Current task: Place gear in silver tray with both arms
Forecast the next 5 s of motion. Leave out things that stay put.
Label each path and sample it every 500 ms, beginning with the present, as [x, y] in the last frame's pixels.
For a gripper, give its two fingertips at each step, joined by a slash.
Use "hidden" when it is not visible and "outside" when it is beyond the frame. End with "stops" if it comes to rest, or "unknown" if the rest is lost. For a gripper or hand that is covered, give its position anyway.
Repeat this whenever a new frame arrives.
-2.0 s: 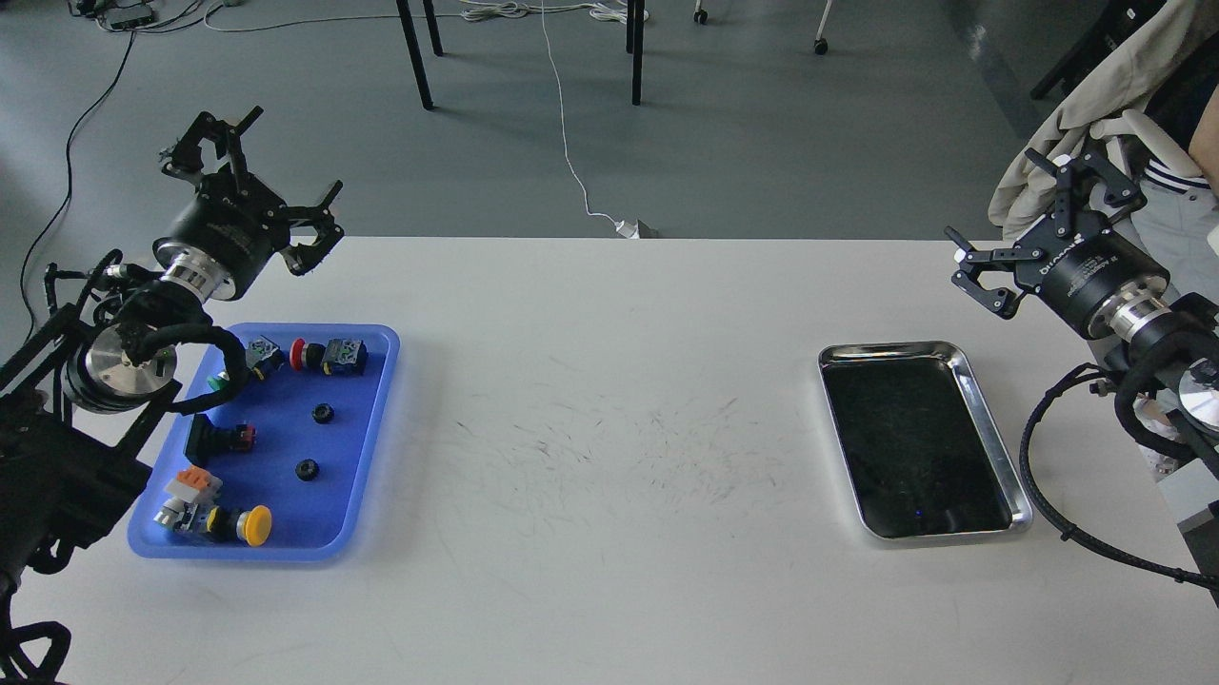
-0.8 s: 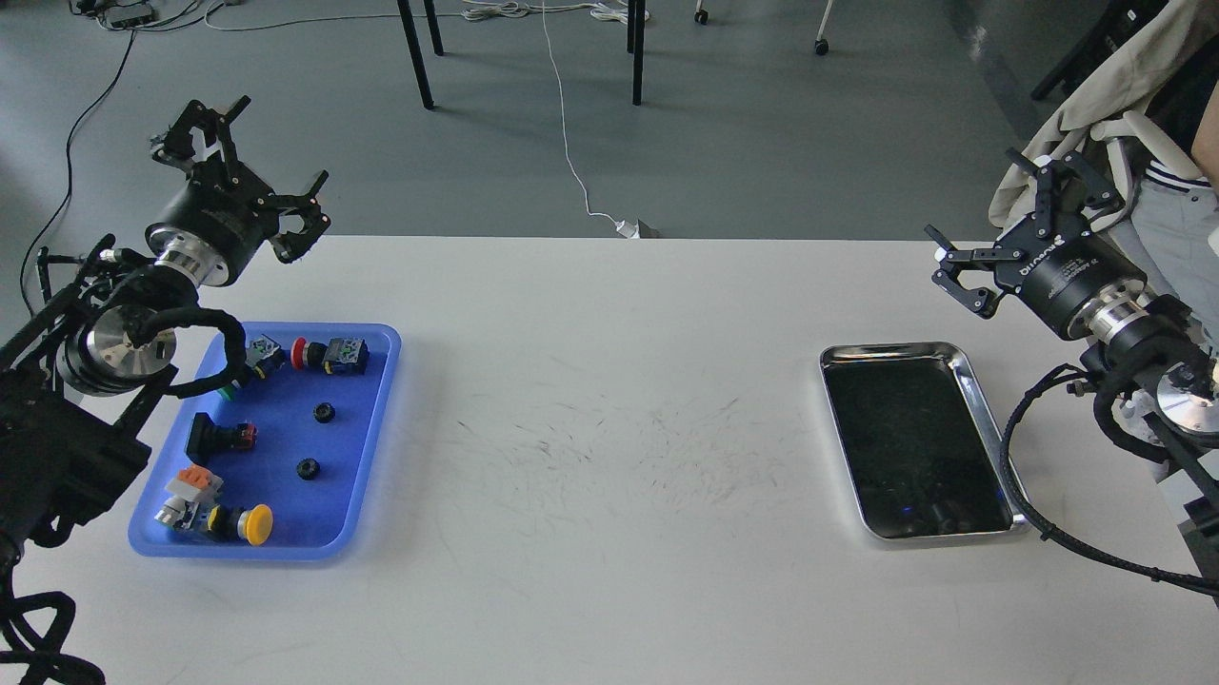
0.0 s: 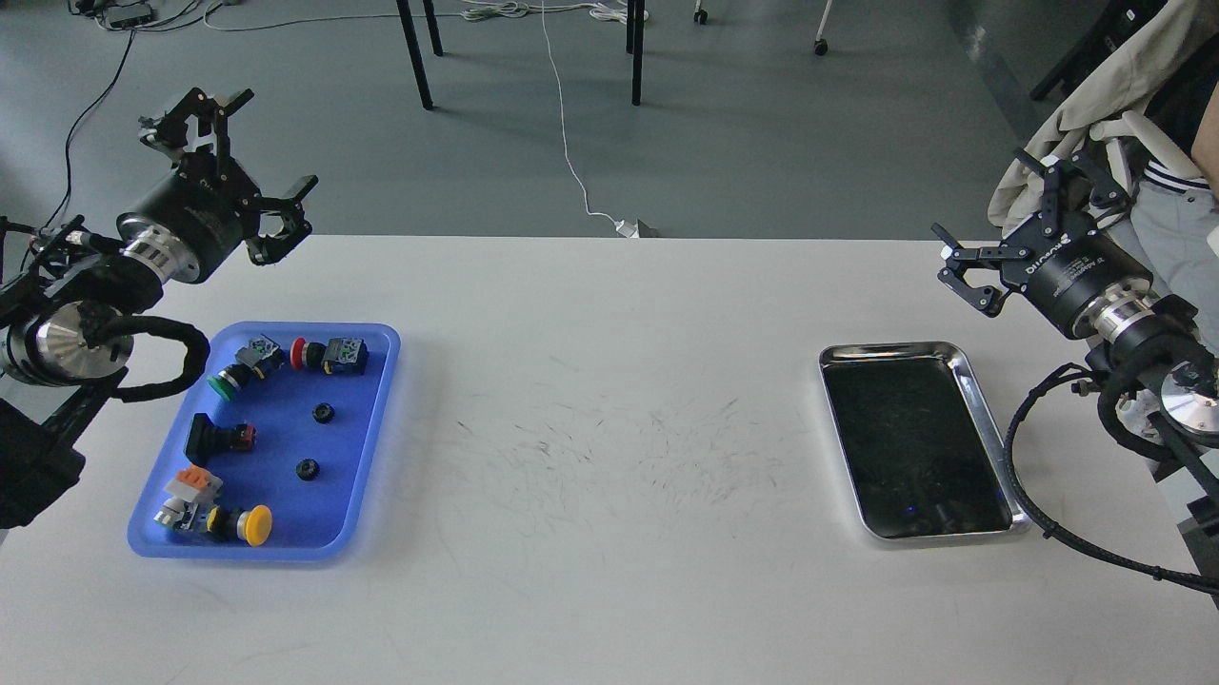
small black gear: [322, 413] [322, 413] [322, 413] hidden [322, 413] [322, 413] [322, 413] [322, 413] [323, 409] [346, 322] [596, 302]
robot's left gripper: [242, 99]/[306, 175] [347, 232]/[337, 305] [389, 346]/[328, 347] [364, 385]/[300, 367] [345, 406]/[285, 384] [344, 411]/[291, 391] [335, 412]/[298, 398] [331, 422]/[311, 413] [330, 418]/[322, 415] [352, 321]/[346, 317] [620, 301]/[614, 296]
robot's right gripper: [1017, 152]/[941, 221] [1012, 159]/[938, 228] [1015, 156]/[941, 226] [1013, 158]/[939, 227] [1014, 158]/[940, 228] [1014, 158]/[940, 228] [1005, 164]/[934, 235] [1006, 164]/[935, 235] [1008, 163]/[936, 233] [1012, 160]/[941, 232] [1065, 161]/[991, 233]

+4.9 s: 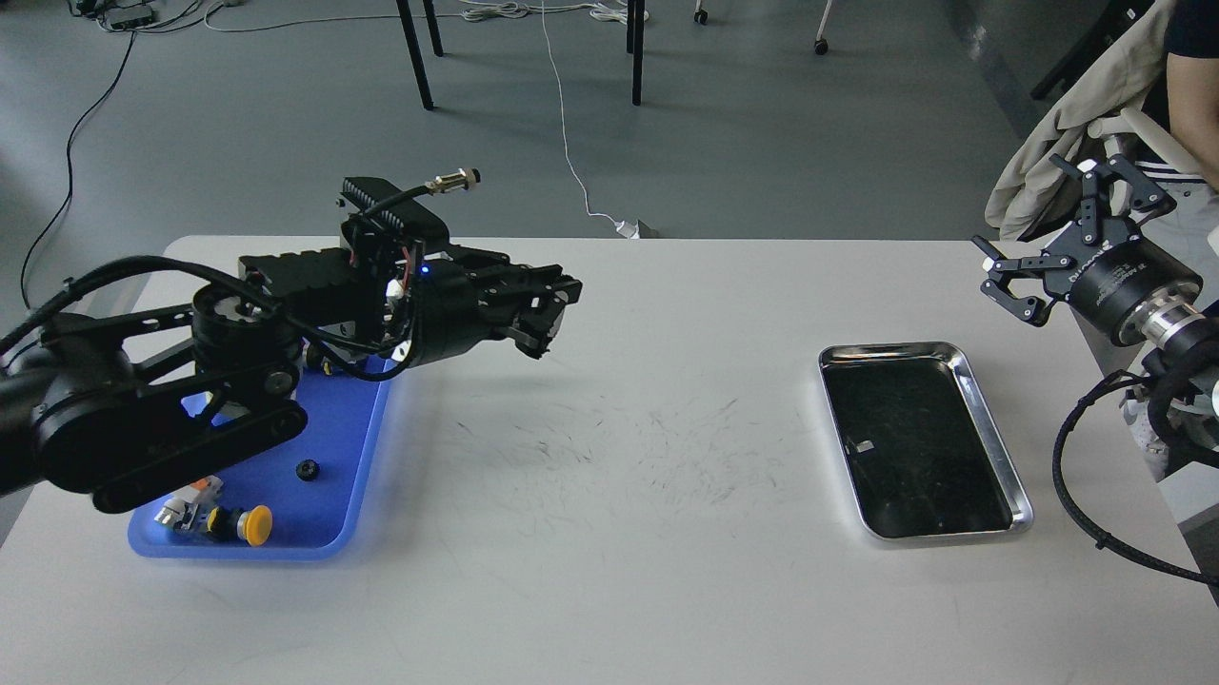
small black gear: [566, 285] [748, 383] [733, 438] [721, 470] stops
robot's left gripper: [561, 283]/[554, 278] [767, 382]/[760, 377] [727, 423]/[720, 419] [738, 481]/[710, 464] [759, 463]/[698, 434] [700, 220]/[639, 239] [435, 71]/[419, 144] [416, 75]/[404, 148] stops
robot's right gripper: [1052, 159]/[980, 232] [1098, 170]/[1023, 242] [1101, 168]/[1025, 240] [1100, 167]/[1024, 240] [1095, 165]/[1019, 238] [1007, 159]/[961, 247] [830, 231]/[860, 296] [715, 402]/[780, 420] [701, 447]/[770, 447] [690, 469]/[753, 462] [718, 478]/[736, 475]

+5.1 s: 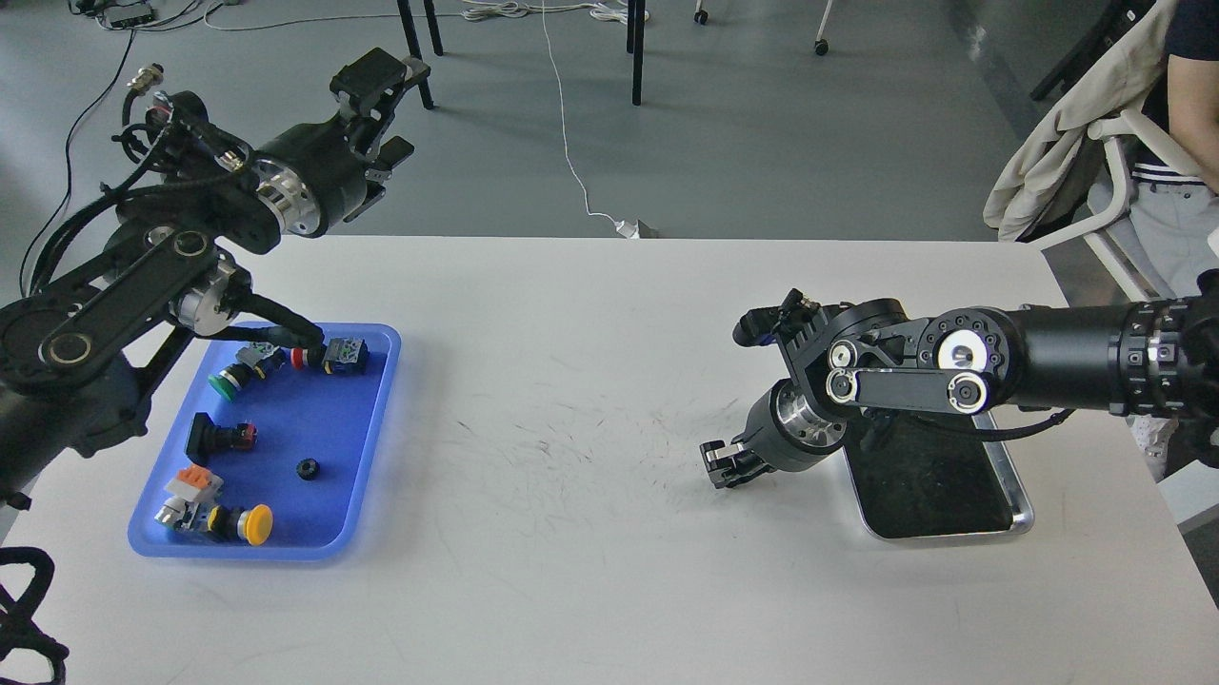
small black gear: [722, 478] [771, 434] [949, 320] [943, 384] [901, 390] [893, 398] stops
robot's left gripper: [414, 65]/[404, 140] [414, 67]/[404, 141] [432, 74]/[421, 148] [446, 78]/[433, 151] [450, 78]/[438, 151] [457, 79]/[445, 153] [455, 80]/[442, 152] [385, 71]/[369, 142] [295, 75]/[269, 142] [274, 272]/[219, 313] [267, 381]/[193, 392]
robot's right gripper: [727, 476]/[730, 475] [751, 427]/[752, 426] [961, 321]/[962, 321] [938, 388]/[939, 388] [902, 394]/[904, 395] [871, 383]/[936, 408] [889, 285]/[948, 323] outside/[1069, 91] [1187, 95]/[1092, 176] [1072, 159]/[998, 233] [1062, 166]/[993, 242]

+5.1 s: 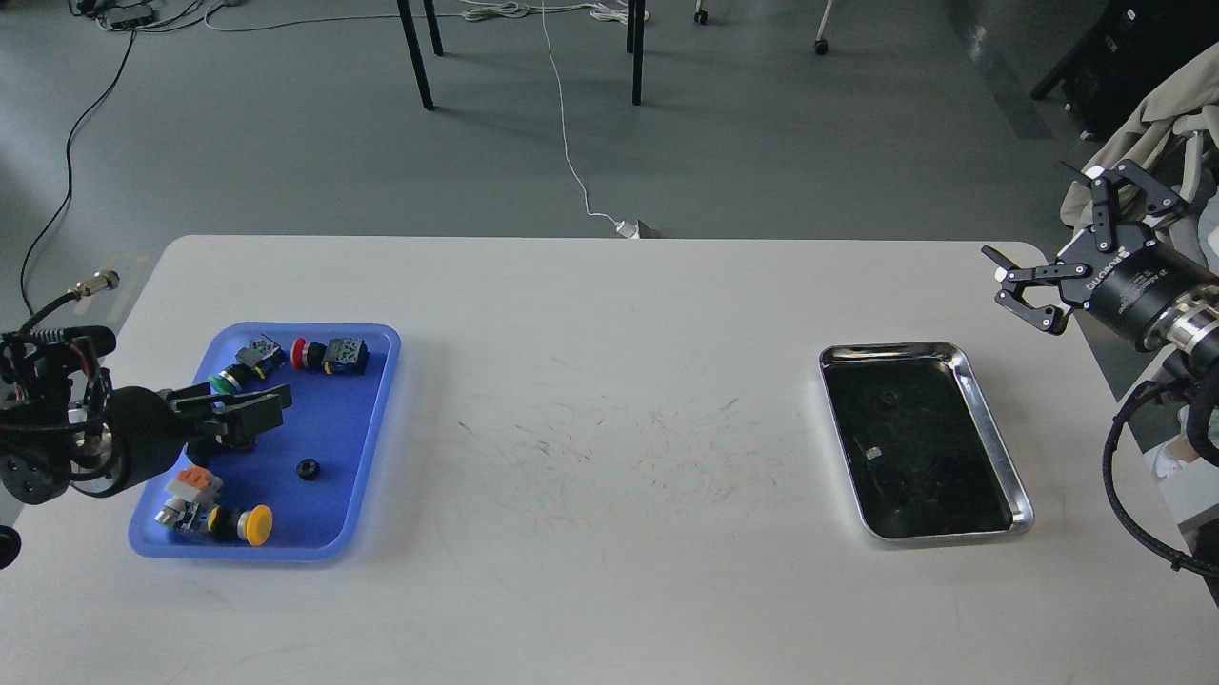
small black gear: [307, 468] [307, 468] [307, 468] [307, 468] [306, 463] [324, 419] [459, 335] [691, 424] [737, 452] [691, 430] [691, 432]
robot's left gripper: [282, 390]/[209, 392] [330, 450]/[268, 414] [335, 465]/[285, 434] [334, 475]/[295, 452] [312, 476]/[303, 470] [315, 428]/[310, 424] [516, 334]/[510, 330] [707, 431]/[702, 427] [777, 470]/[771, 465] [696, 428]/[689, 423] [717, 439]/[663, 403]
robot's right gripper: [1060, 167]/[991, 243] [1061, 165]/[992, 241] [1068, 162]/[998, 238] [1068, 161]/[998, 238] [1070, 159]/[999, 236] [1072, 156]/[1001, 233] [1101, 152]/[1026, 228] [1115, 168]/[1042, 240] stops

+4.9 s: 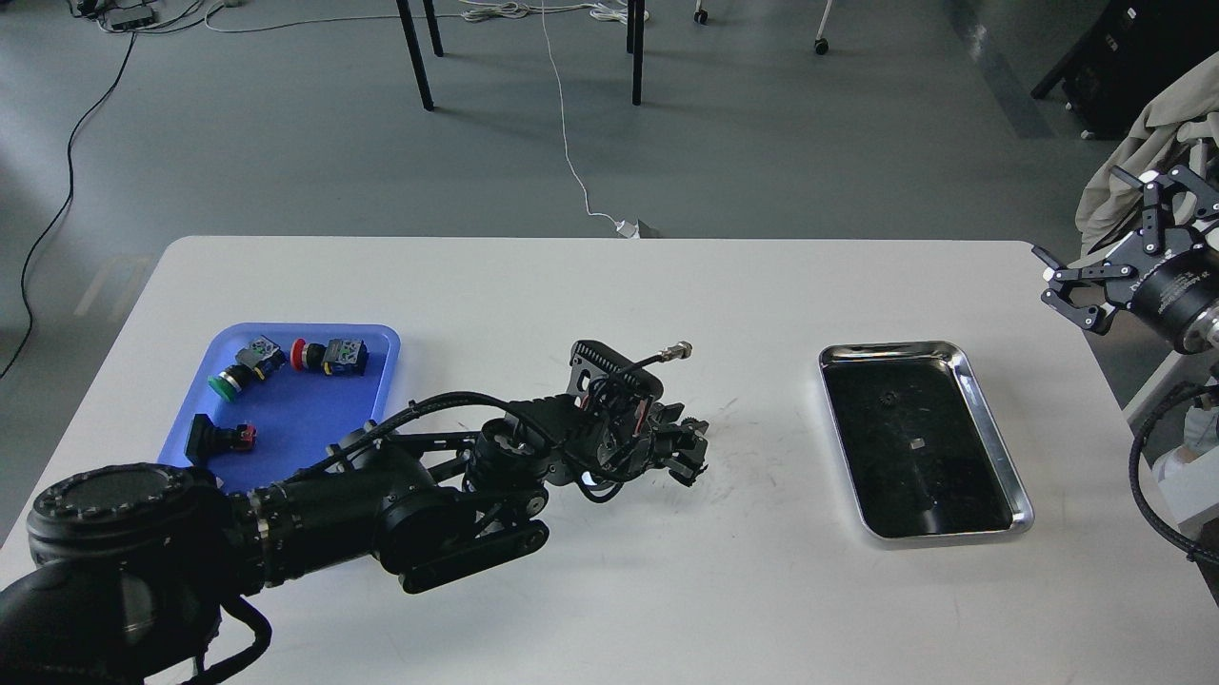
robot's left gripper: [712, 436]/[670, 407] [737, 395]/[672, 363] [612, 149]/[556, 185] [338, 71]/[358, 153] [239, 88]/[290, 167] [214, 128]/[254, 203] [214, 129]/[254, 204] [203, 123]/[245, 197] [198, 121]/[241, 195] stops
robot's right gripper: [1115, 171]/[1042, 244] [1120, 157]/[1044, 231] [1072, 83]/[1008, 176] [757, 208]/[795, 276] [691, 370]/[761, 379] [704, 400]/[774, 397] [682, 405]/[750, 397] [658, 433]/[717, 421] [648, 436]/[700, 425] [660, 431]/[698, 422] [673, 435]/[703, 427]

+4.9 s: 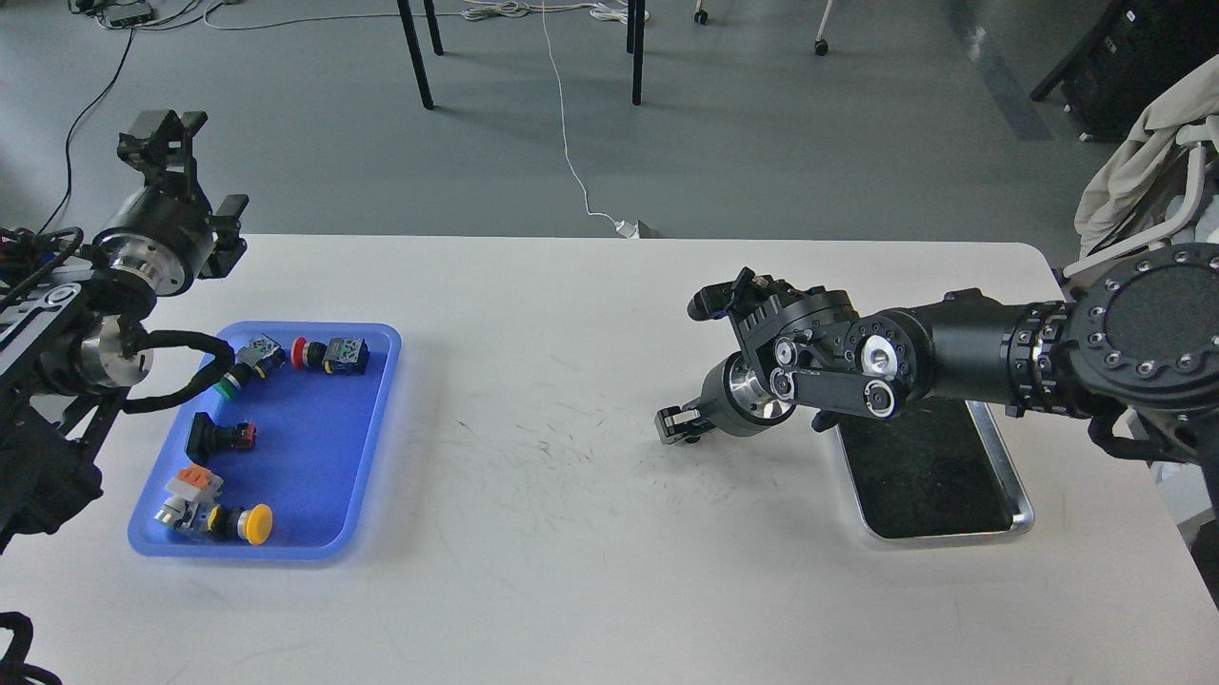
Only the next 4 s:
small black gear: [688, 432] [687, 416] [718, 369] [888, 349] [910, 430] [911, 450] stops
robot's left gripper: [193, 119]/[237, 194] [191, 118]/[235, 193] [184, 115]/[228, 190] [193, 118]/[236, 194] [195, 115]/[238, 191] [194, 113]/[237, 189] [205, 113]/[247, 189] [249, 112]/[291, 186] [267, 116]/[312, 189]
robot's right gripper: [671, 435]/[704, 426] [687, 431]/[690, 430] [709, 371]/[711, 371] [914, 357]/[915, 357] [910, 447]/[922, 448] [853, 410]/[920, 420] [891, 107]/[917, 178] [1045, 67]/[969, 151] [931, 155]/[864, 221]

